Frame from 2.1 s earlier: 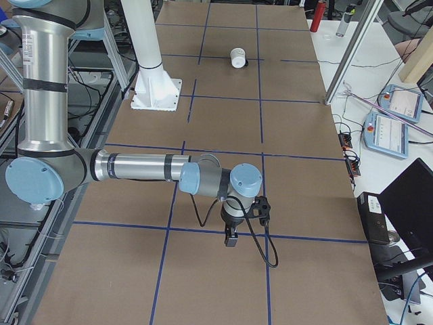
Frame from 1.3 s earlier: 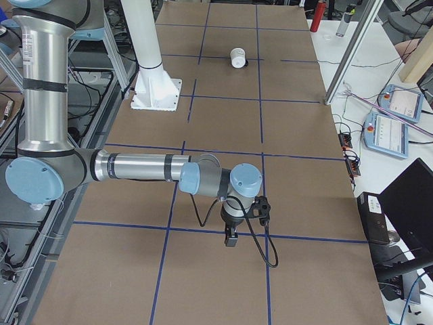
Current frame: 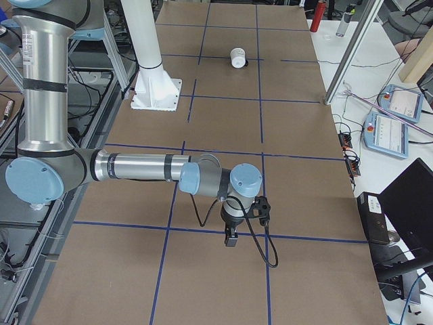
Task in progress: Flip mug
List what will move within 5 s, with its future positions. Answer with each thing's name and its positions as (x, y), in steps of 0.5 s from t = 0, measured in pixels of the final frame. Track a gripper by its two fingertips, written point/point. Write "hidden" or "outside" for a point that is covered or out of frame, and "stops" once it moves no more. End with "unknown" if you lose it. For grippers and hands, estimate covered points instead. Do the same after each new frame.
white mug: (238, 58) (238, 58) (238, 58) (238, 58) (238, 58) (238, 58) (238, 58) (238, 58) (241, 60) (244, 63) (248, 66)
robot's left gripper: (245, 1)/(245, 2) (244, 19)/(244, 20) (243, 31)/(244, 30) (247, 40)/(248, 36) (243, 43)/(245, 35) (235, 51)/(239, 44) (235, 54)/(238, 46) (236, 57)/(239, 49) (238, 56)/(239, 53) (238, 52)/(239, 51) (246, 61)/(247, 60)

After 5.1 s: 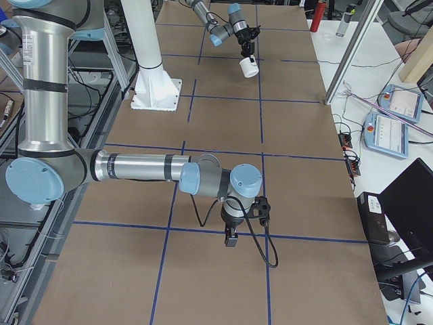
white mug: (249, 67) (253, 79) (250, 85) (243, 87) (238, 90) stops
robot's left gripper: (250, 65)/(250, 64) (255, 80)/(256, 80) (252, 89)/(252, 89) (245, 91)/(245, 91) (240, 94)/(240, 95) (238, 95)/(239, 96) (237, 96)/(238, 97) (237, 86)/(243, 94) (243, 55)/(248, 63) (256, 28)/(255, 36) outside/(255, 5)

